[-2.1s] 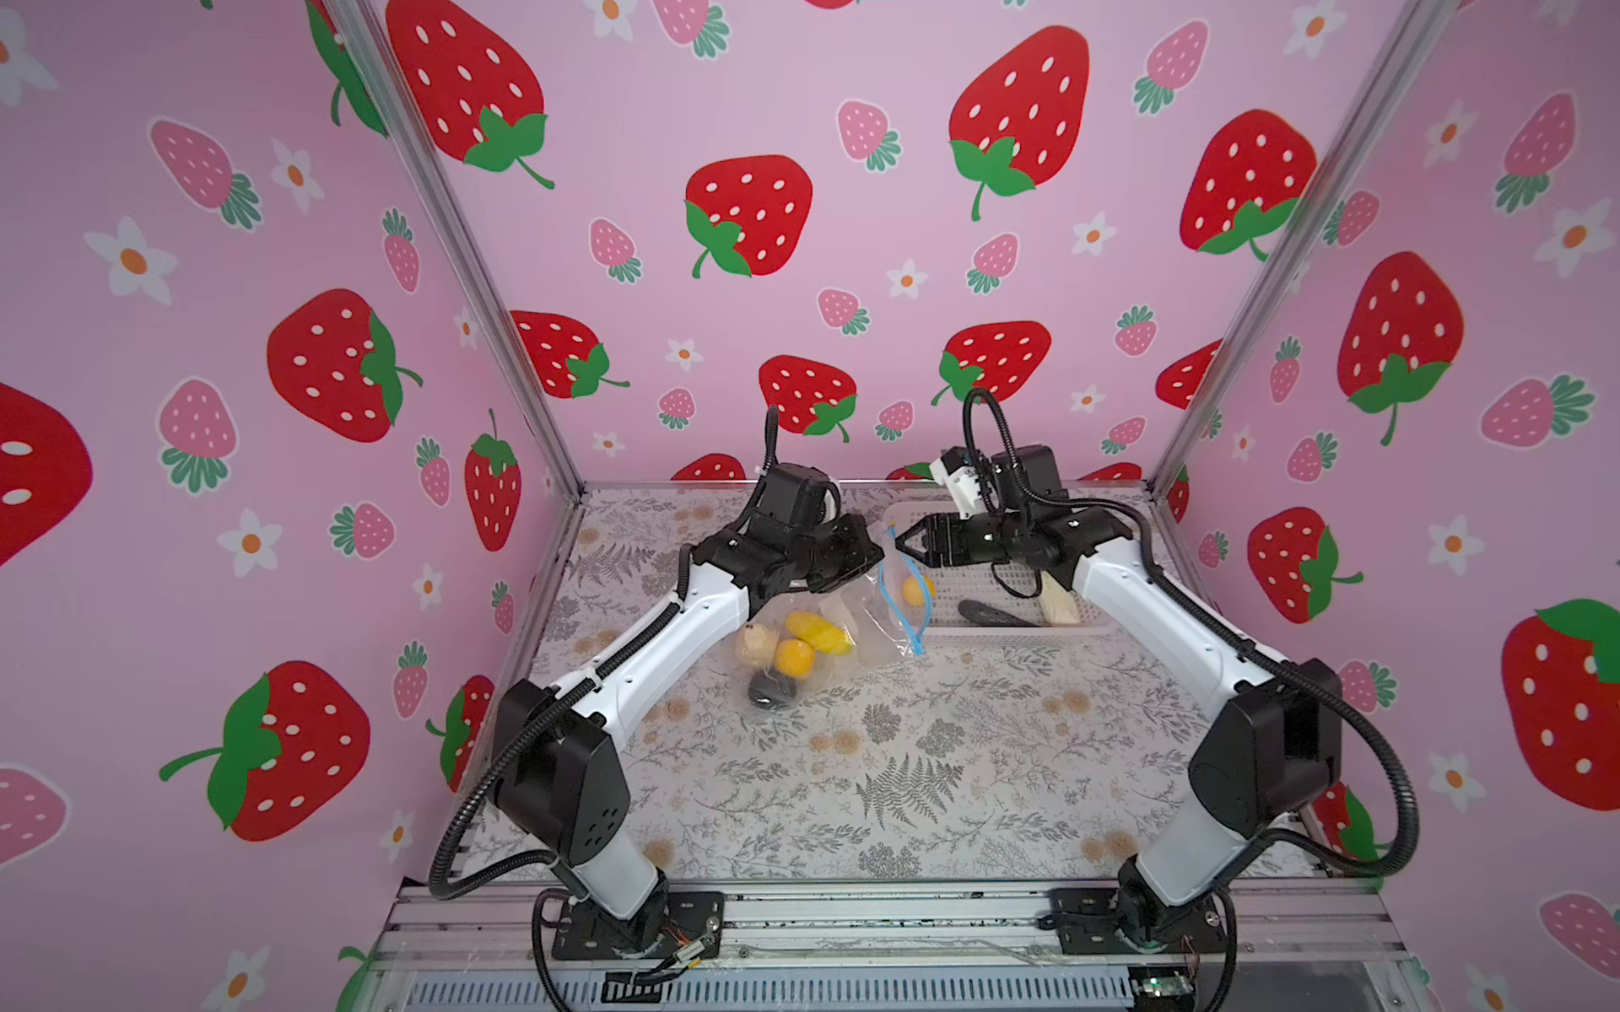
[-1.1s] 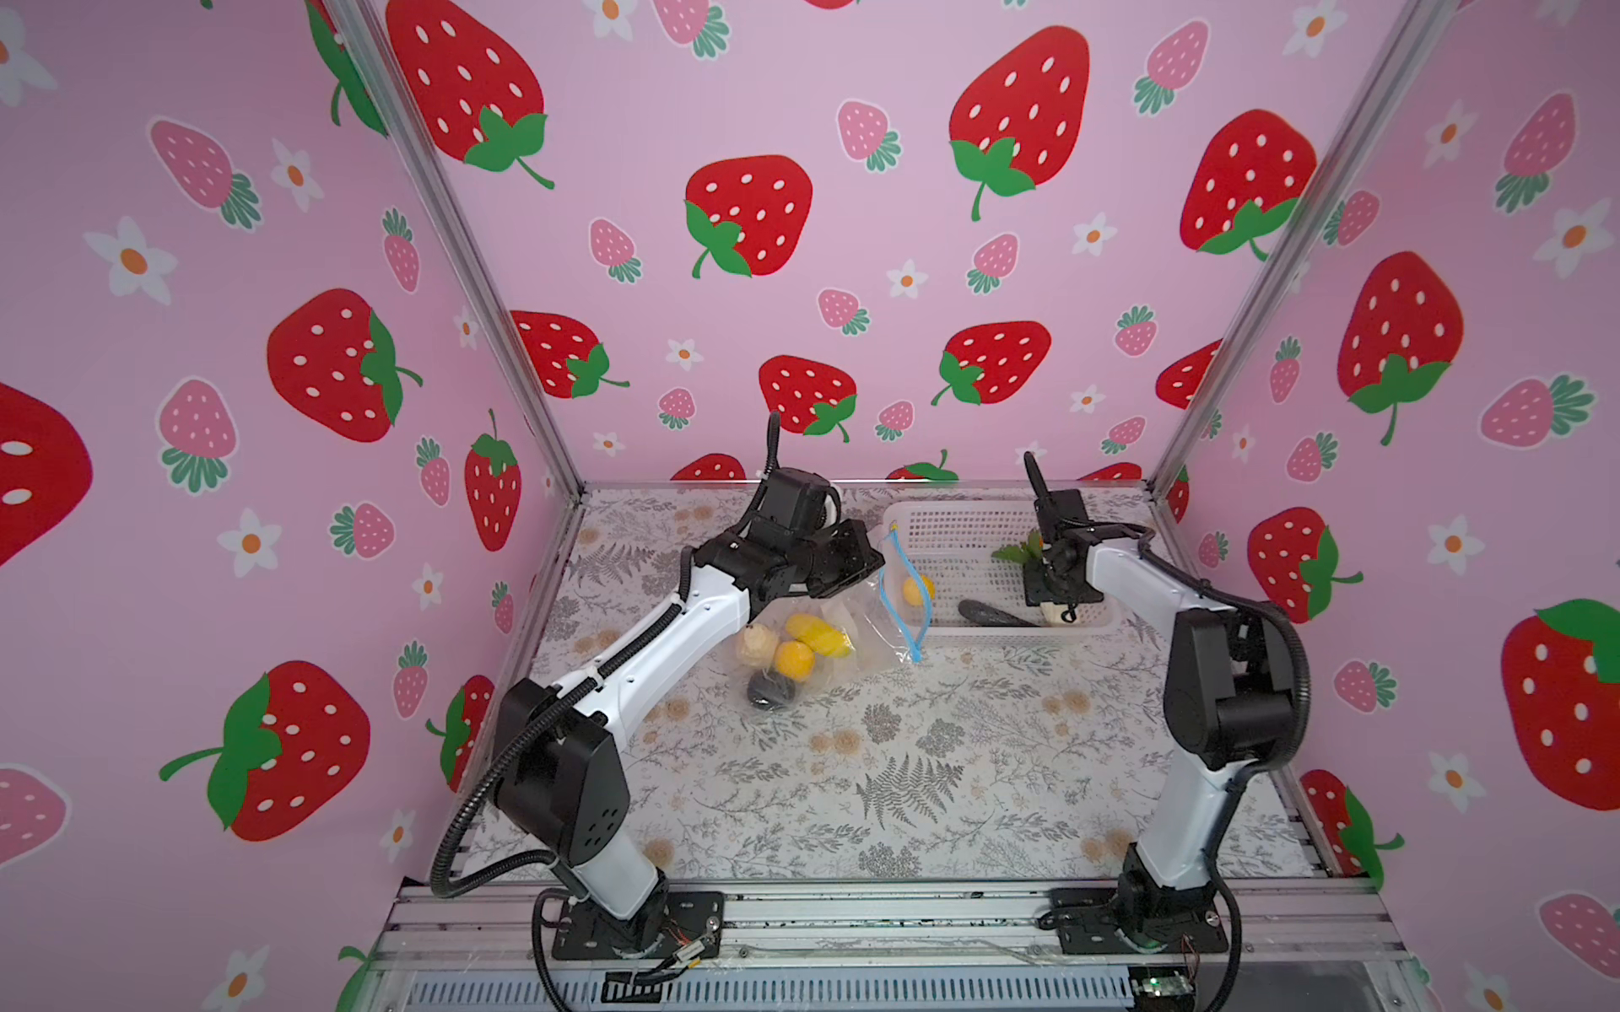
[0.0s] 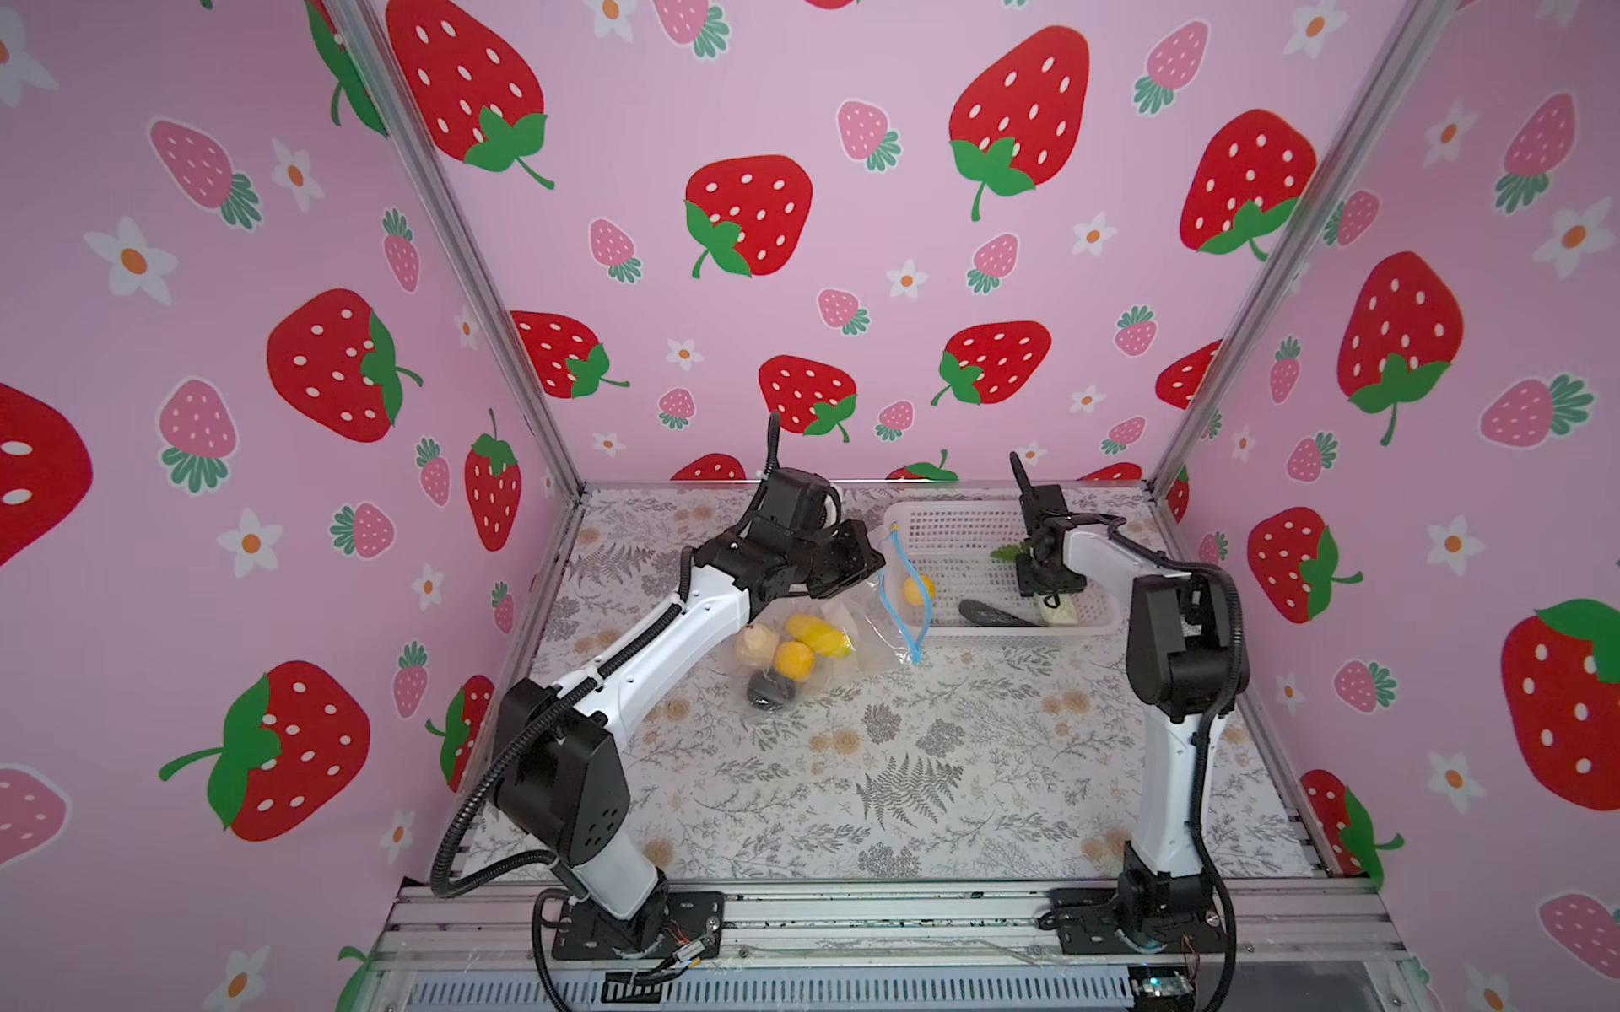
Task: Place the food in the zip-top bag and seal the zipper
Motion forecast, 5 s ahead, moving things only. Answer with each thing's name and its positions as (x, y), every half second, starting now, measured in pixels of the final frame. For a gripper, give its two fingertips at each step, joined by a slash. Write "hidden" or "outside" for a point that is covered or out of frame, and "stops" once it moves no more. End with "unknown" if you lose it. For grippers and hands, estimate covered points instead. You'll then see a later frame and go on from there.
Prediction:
white radish with green leaves: (1040, 582) (1042, 575) (1039, 564) (1022, 537) (1007, 516) (977, 503) (943, 514) (925, 527) (908, 538) stops
robot's right gripper: (1033, 582)/(1063, 583) (1033, 581)/(1061, 581) (1027, 550)/(1056, 553) (1012, 528)/(1036, 533) (998, 502)/(1017, 510) (967, 491)/(980, 501) (935, 501)/(946, 511) (913, 514)/(923, 525) (900, 519)/(910, 530) (902, 511)/(913, 521) (890, 522)/(900, 531)

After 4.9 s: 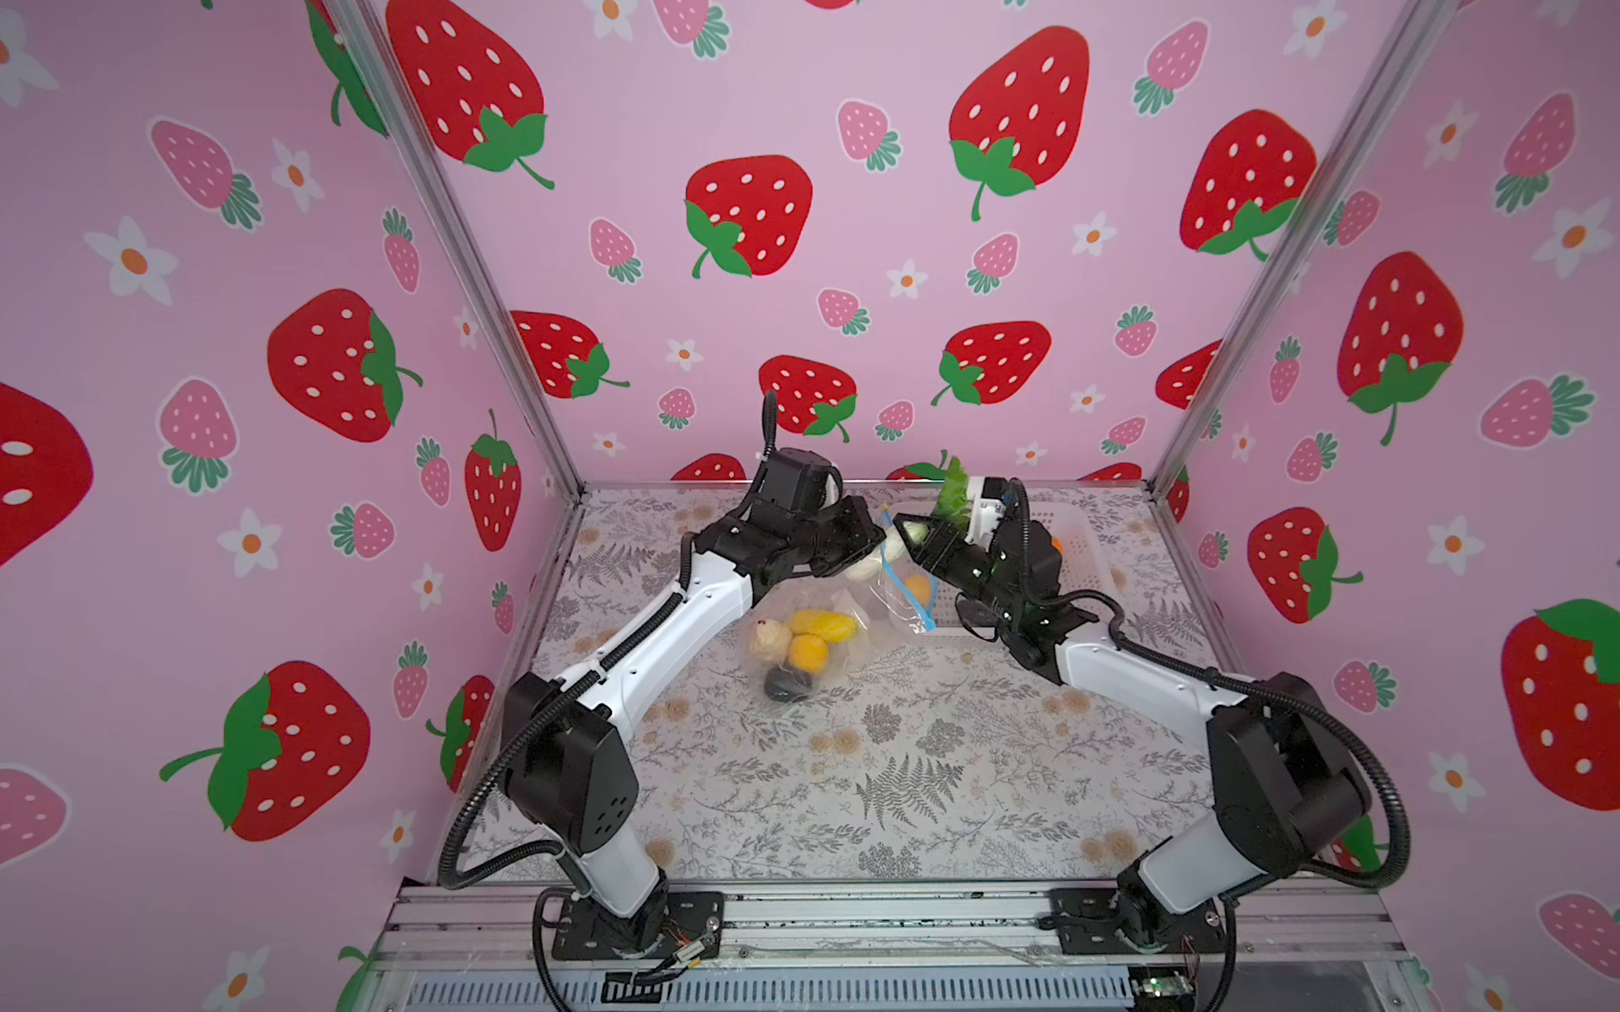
white radish with green leaves: (901, 534) (883, 554) (866, 572) (856, 622) stops
robot's right gripper: (896, 518)/(906, 527) (880, 535)/(891, 545) (861, 535)/(875, 546) (858, 534)/(873, 546) (883, 513)/(901, 522) (923, 514)/(943, 522) (964, 511)/(988, 521) (983, 500)/(1010, 510) (1018, 516)/(1051, 525) (1029, 522)/(1067, 530) (1027, 534)/(1066, 541)

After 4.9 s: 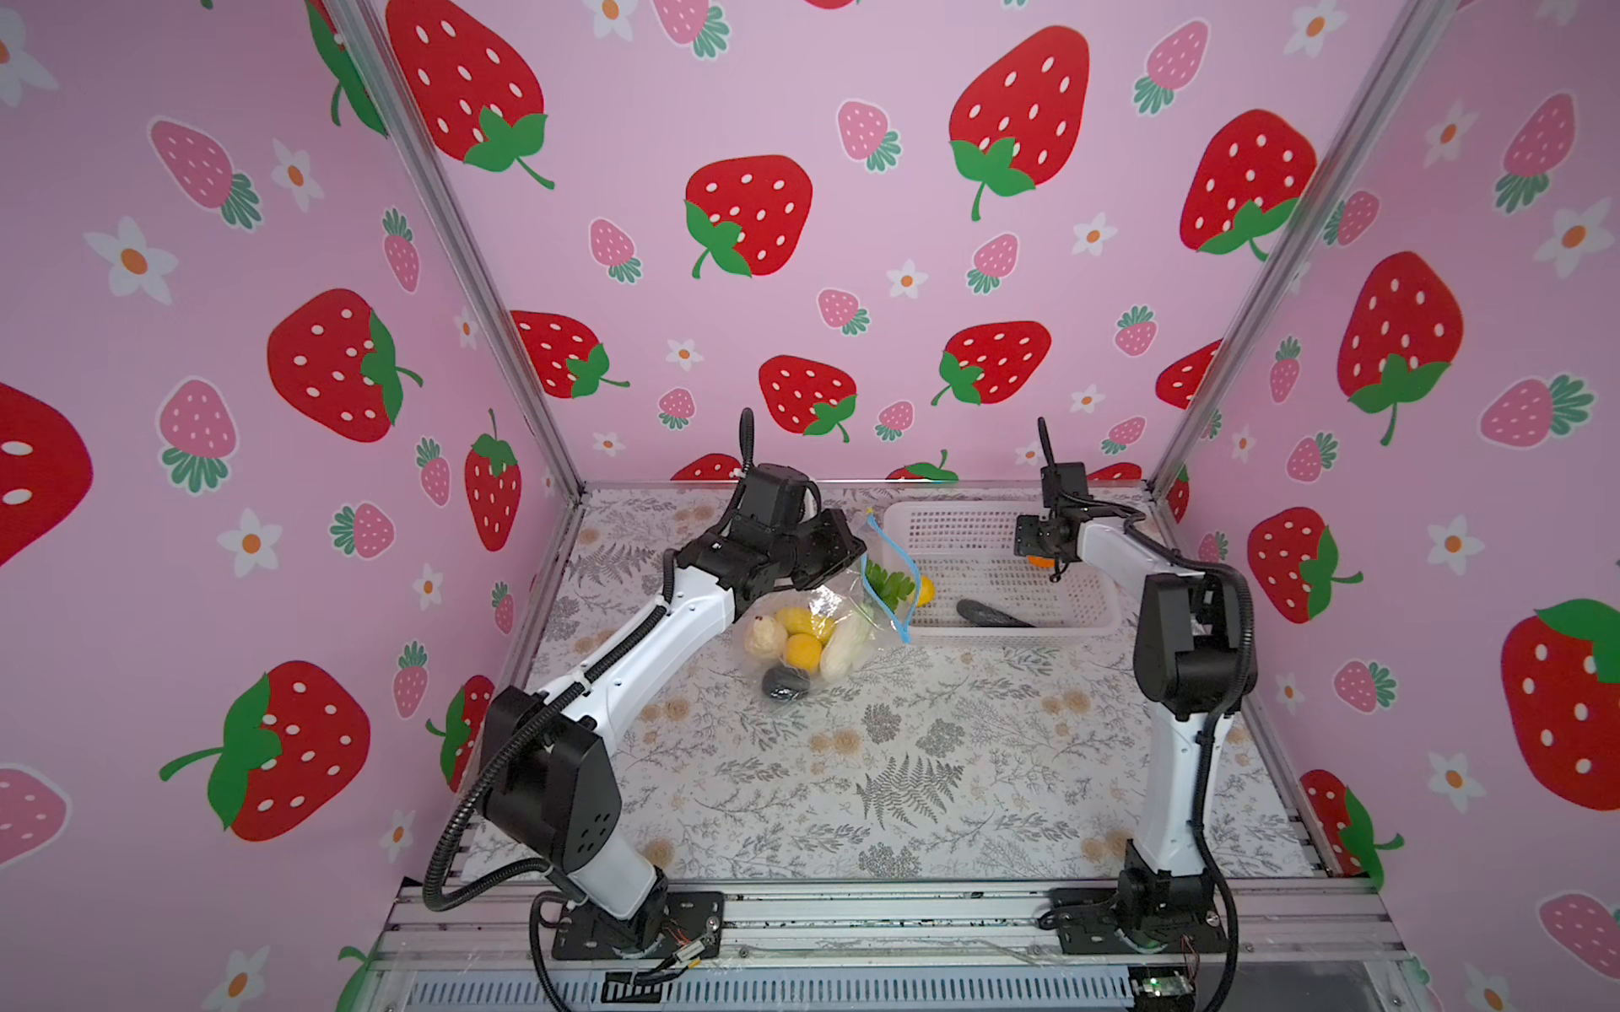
small orange: (1043, 552) (1043, 552) (1043, 552) (1017, 545) (975, 533) (925, 538) (886, 555) (873, 551) (871, 551) (851, 576) (825, 607)
robot's right gripper: (1027, 534)/(1065, 541) (1024, 540)/(1059, 546) (1024, 542)/(1054, 547) (1019, 528)/(1048, 535) (989, 514)/(1016, 520) (908, 535)/(924, 538) (871, 550)/(884, 555) (850, 547)/(865, 551) (840, 555)/(858, 559) stops

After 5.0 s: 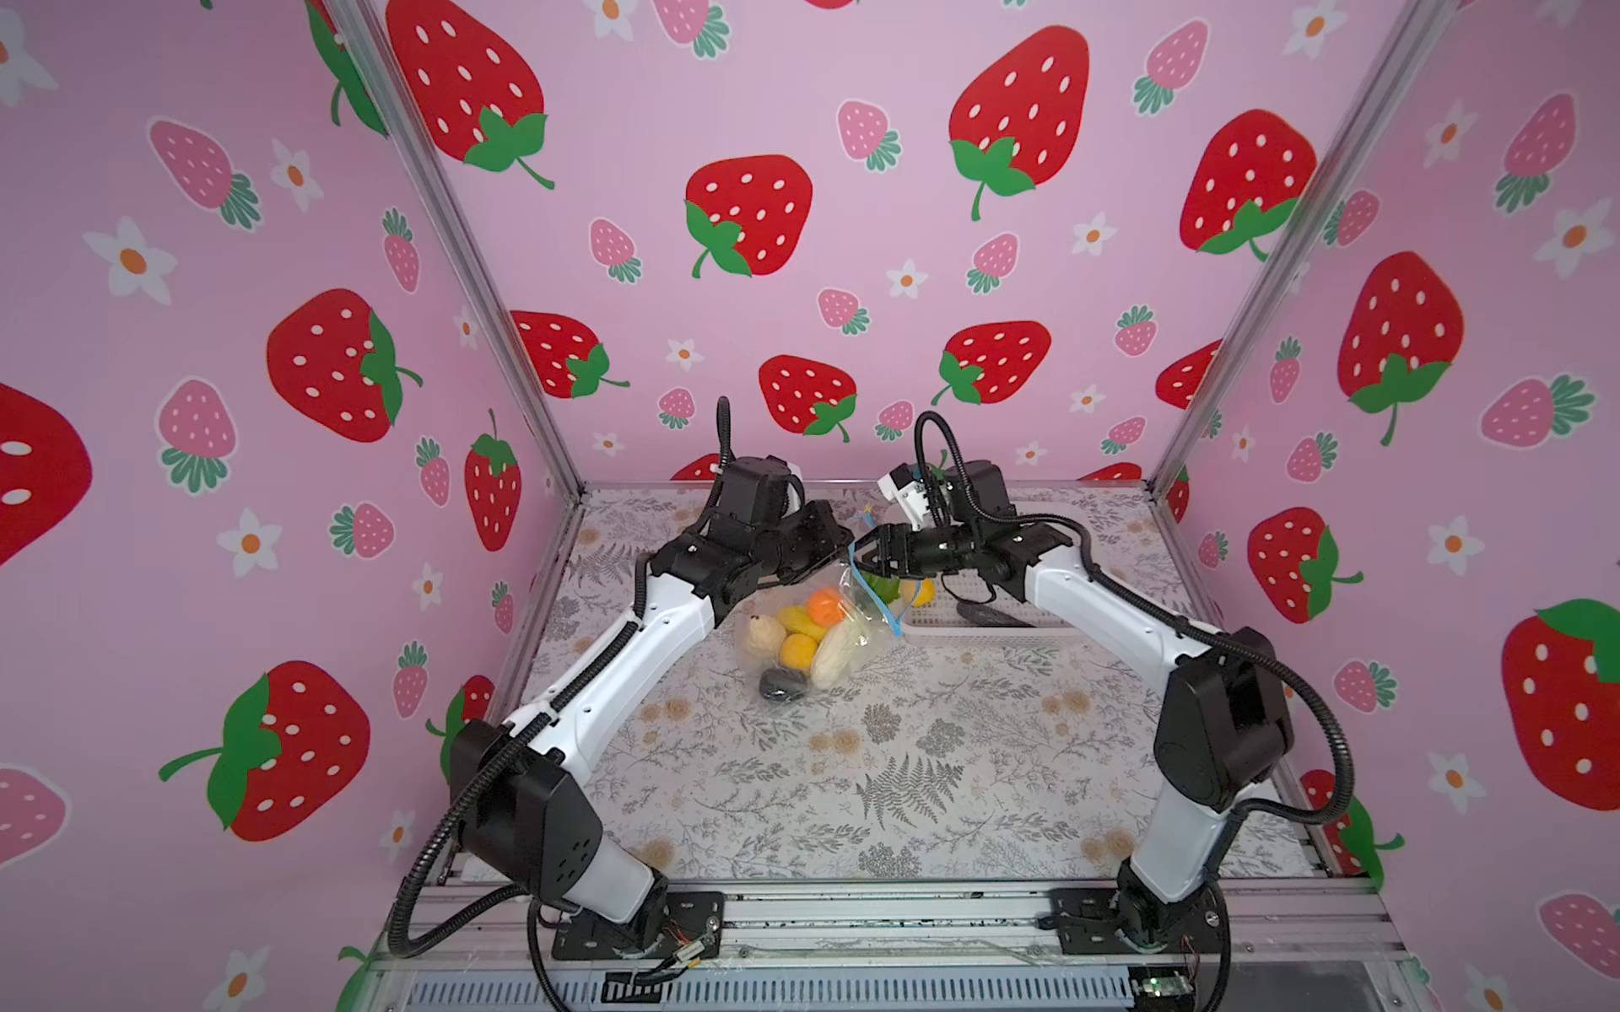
small orange: (825, 607) (798, 607) stops
yellow lemon: (916, 592) (916, 592) (916, 592) (916, 592) (916, 592) (916, 592) (918, 591) (920, 590) (921, 586) (923, 572) (934, 541)
robot's right gripper: (838, 556)/(858, 560) (838, 556)/(858, 560) (866, 534)/(886, 536) (934, 519)/(959, 521) (924, 571)/(951, 574) (907, 584)/(935, 585) (903, 586)/(927, 588) (904, 586)/(926, 588) (906, 581)/(927, 582) (909, 571)/(930, 573) (919, 537)/(941, 538)

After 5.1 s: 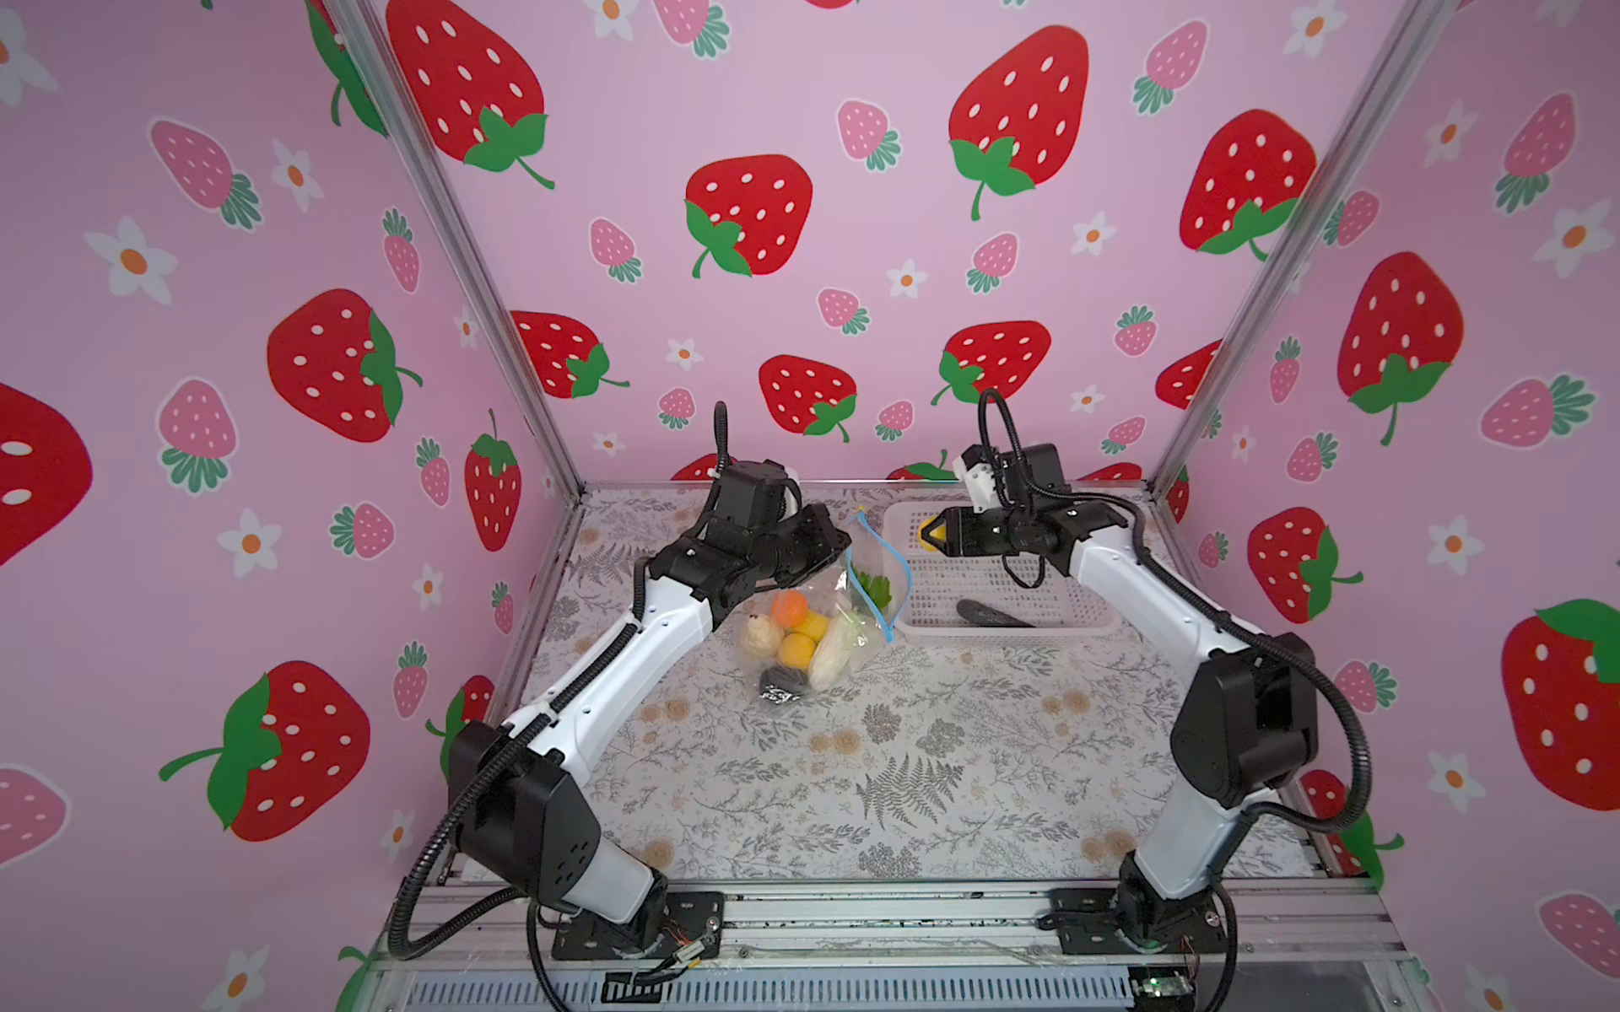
yellow lemon: (937, 534) (911, 531) (899, 539) (891, 544) (888, 553) (885, 561) (864, 593) (816, 659) stops
robot's right gripper: (922, 531)/(944, 532) (898, 532)/(919, 529) (884, 542)/(906, 537) (876, 547)/(898, 540) (865, 557)/(887, 548) (867, 567)/(890, 559) (868, 569)/(897, 557) (867, 569)/(899, 556) (869, 558)/(901, 545) (924, 522)/(959, 505) (946, 595)/(968, 571)

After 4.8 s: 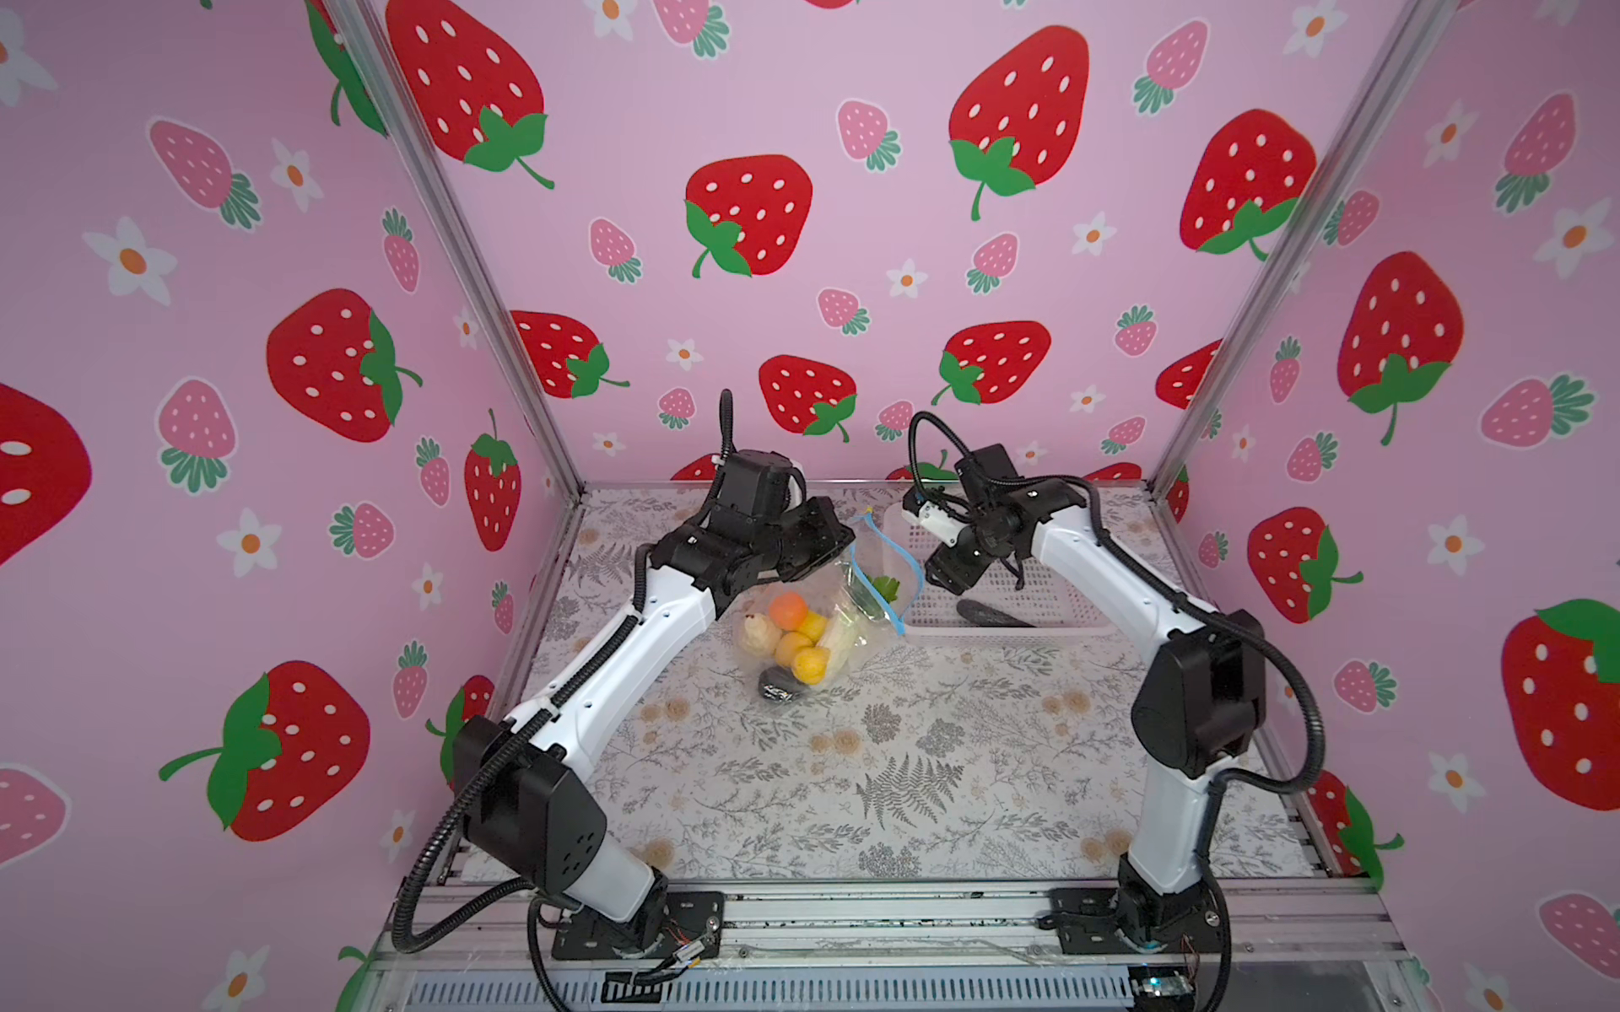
dark eggplant: (995, 615) (995, 615) (995, 615) (996, 615) (1000, 614) (1004, 608) (1005, 605) (1005, 605) (1003, 598) (990, 590) (981, 582)
robot's right gripper: (926, 574)/(951, 548) (970, 600)/(993, 576) (973, 612)/(996, 589) (976, 627)/(999, 606) (974, 616)/(993, 599) (974, 596)/(991, 585) (973, 583)/(991, 573) (973, 594)/(992, 584) (973, 585)/(988, 579) (962, 543)/(978, 543) (978, 540)/(989, 548)

